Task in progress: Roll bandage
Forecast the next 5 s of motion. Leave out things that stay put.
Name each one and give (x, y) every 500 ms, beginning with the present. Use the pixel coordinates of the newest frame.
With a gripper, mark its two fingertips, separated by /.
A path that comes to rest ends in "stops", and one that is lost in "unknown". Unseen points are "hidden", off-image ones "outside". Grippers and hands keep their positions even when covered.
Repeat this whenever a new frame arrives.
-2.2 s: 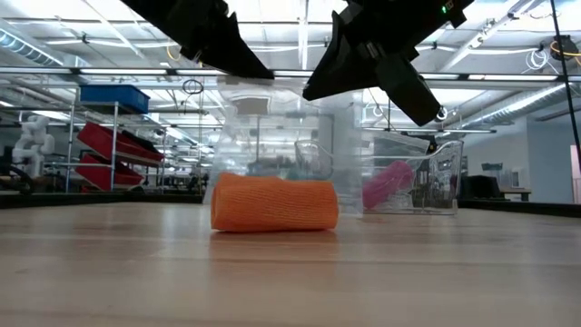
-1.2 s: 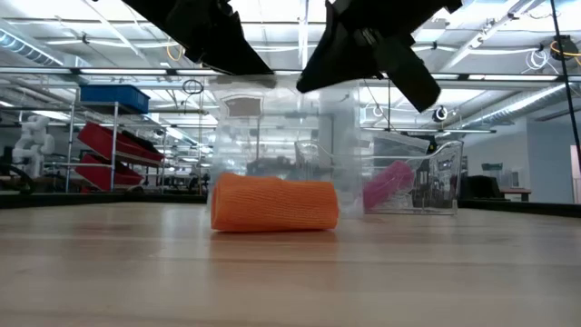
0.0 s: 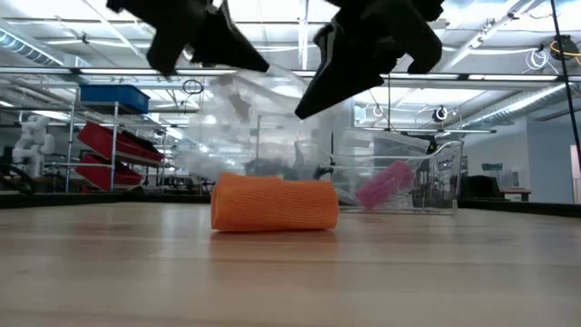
orange bandage roll: (274, 203) (274, 203) (274, 203) (273, 202) (272, 196) (284, 179) (295, 164) (294, 165) (295, 164) (298, 169) (302, 191)
clear zipper bag: (261, 138) (256, 156) (252, 168) (247, 163) (238, 173) (236, 183) (230, 192) (211, 179) (202, 164) (202, 156) (225, 171)
robot's left gripper: (267, 66)/(267, 66) (239, 102)/(239, 102) (235, 139)/(235, 139) (219, 119)/(219, 119) (216, 136)/(216, 136) (220, 148)/(220, 148) (227, 183)/(227, 183) (240, 135)/(240, 135) (248, 121)/(248, 121) (263, 145)/(263, 145) (274, 140)/(274, 140)
robot's right gripper: (299, 111)/(299, 111) (312, 117)/(310, 120) (313, 98)/(307, 101) (308, 159)/(299, 151) (295, 212)/(290, 201) (297, 206)/(299, 208) (312, 168)/(317, 170) (305, 161)/(310, 161) (314, 160)/(319, 161) (310, 172)/(315, 174) (316, 202)/(322, 202)

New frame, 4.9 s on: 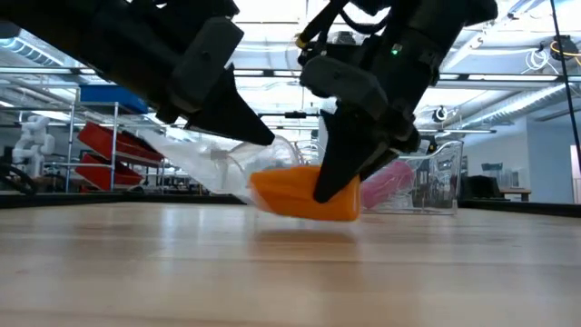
orange bandage roll: (305, 193) (291, 184) (298, 186) (304, 188) (318, 124) (312, 45) (293, 38) (295, 38) (294, 63) (293, 94) (292, 125)
clear zipper bag: (227, 169) (216, 181) (231, 182) (247, 183) (277, 141) (272, 79) (249, 60) (257, 74) (264, 87) (270, 99) (276, 111)
robot's left gripper: (271, 138)/(271, 138) (270, 157)/(270, 157) (275, 150)/(275, 150) (275, 154)/(275, 154) (292, 73)/(292, 73) outside outside outside outside (266, 9)/(266, 9) (255, 30)/(255, 30)
robot's right gripper: (322, 197)/(327, 197) (306, 189)/(312, 190) (271, 168)/(288, 176) (335, 109)/(343, 133) (480, 74)/(449, 77) (404, 50)/(393, 44) (379, 36)/(377, 23) (372, 44)/(368, 29) (391, 32)/(383, 13) (389, 25)/(377, 9) (361, 7)/(353, 2)

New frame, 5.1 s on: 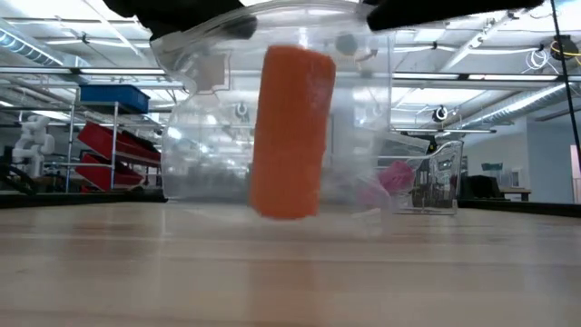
orange bandage roll: (291, 132) (314, 120) (337, 109) (360, 97) (343, 149) (331, 155) (331, 143) (328, 143) (328, 143) (328, 147) (327, 158)
clear zipper bag: (277, 114) (301, 111) (325, 107) (350, 104) (338, 133) (318, 140) (318, 129) (316, 130) (316, 130) (320, 132) (330, 137)
robot's left gripper: (255, 29)/(255, 29) (263, 15)/(263, 15) outside outside (194, 23)/(189, 13) (183, 57)/(177, 50) (205, 90)/(201, 86) (208, 114)/(199, 108) (224, 114)/(217, 107) (224, 104)/(224, 103) (226, 94)/(226, 94)
robot's right gripper: (368, 18)/(357, 12) (350, 57)/(344, 56) (349, 52)/(349, 52) (373, 21)/(373, 21) (365, 94)/(365, 94) (362, 96)/(362, 96) (356, 68)/(356, 68) (351, 66)/(351, 66) (351, 66)/(351, 66) (351, 66)/(351, 66) outside/(359, 5)

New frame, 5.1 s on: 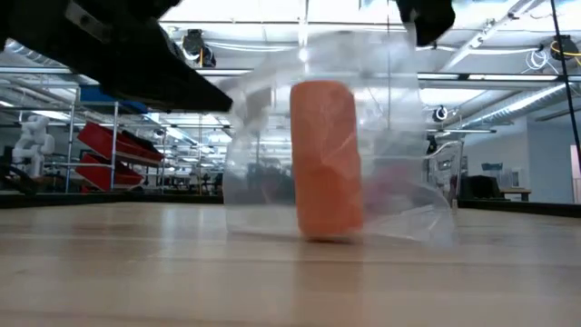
orange bandage roll: (327, 160) (336, 146) (342, 126) (344, 128) (343, 130) (347, 128) (345, 133) (335, 143) (336, 145) (333, 145) (310, 153)
clear zipper bag: (332, 138) (337, 134) (340, 117) (327, 121) (327, 121) (334, 120) (339, 120) (330, 125) (327, 128) (322, 127) (303, 127)
robot's left gripper: (231, 104)/(231, 104) (265, 53)/(265, 53) (269, 44)/(269, 44) (270, 41)/(270, 41) (269, 42)/(269, 42) (261, 51)/(261, 51) (254, 55)/(254, 55) (257, 55)/(257, 55) (254, 57)/(254, 57) (253, 49)/(253, 49) (239, 36)/(239, 36)
robot's right gripper: outside outside outside/(262, 14) (261, 13)/(262, 20) (269, 31)/(270, 38) (276, 40)/(276, 40) (284, 36)/(284, 37) (246, 28)/(248, 45) (249, 45)/(249, 46) (279, 46)/(279, 47) (311, 61)/(311, 61)

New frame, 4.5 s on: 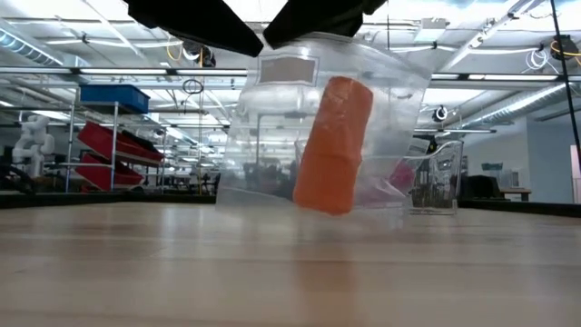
orange bandage roll: (333, 145) (310, 153) (340, 147) (361, 141) (348, 136) (342, 142) (329, 135) (311, 105) (281, 82) (266, 60) (267, 31)
clear zipper bag: (322, 127) (303, 127) (328, 122) (345, 118) (333, 115) (331, 116) (321, 107) (301, 84) (277, 63) (263, 43) (256, 21)
robot's left gripper: (253, 49)/(253, 49) (239, 36)/(239, 36) (218, 15)/(218, 15) (266, 33)/(265, 22) (298, 44)/(300, 26) (308, 43)/(308, 43) (303, 35)/(303, 35) outside outside outside outside
robot's right gripper: (279, 46)/(279, 47) (311, 61)/(311, 61) (349, 60)/(349, 60) (334, 39)/(334, 39) (322, 27)/(322, 27) (333, 41)/(333, 41) (358, 54)/(358, 54) (390, 29)/(390, 29) (421, 35)/(419, 37) outside/(427, 10) (367, 31)/(365, 52)

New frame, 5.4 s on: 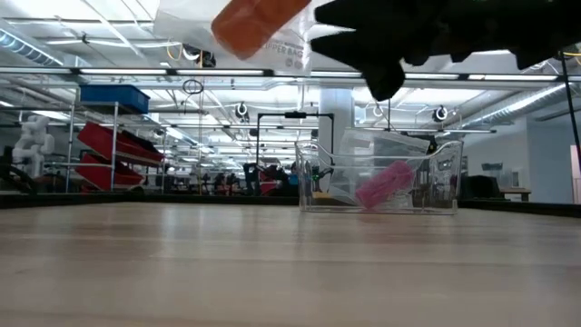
orange bandage roll: (268, 7) (261, 2) (246, 1) (230, 3) (234, 19) (253, 57) (265, 76) (296, 85) (358, 96) (387, 120) (395, 161)
clear zipper bag: (250, 3) (243, 3) (232, 2) (216, 2) (219, 12) (243, 40) (258, 56) (287, 69) (345, 87) (377, 115) (383, 154)
robot's left gripper: outside outside outside outside outside outside outside (255, 4)/(256, 2) (240, 52)/(243, 47) (235, 36)/(238, 31) (238, 36)/(241, 31)
robot's right gripper: (317, 19)/(313, 44) (290, 54)/(294, 68) (288, 42)/(290, 54) (280, 104)/(280, 104) outside outside outside (300, 14)/(300, 14) (364, 66)/(364, 66) (383, 62)/(383, 62) (387, 127)/(387, 127)

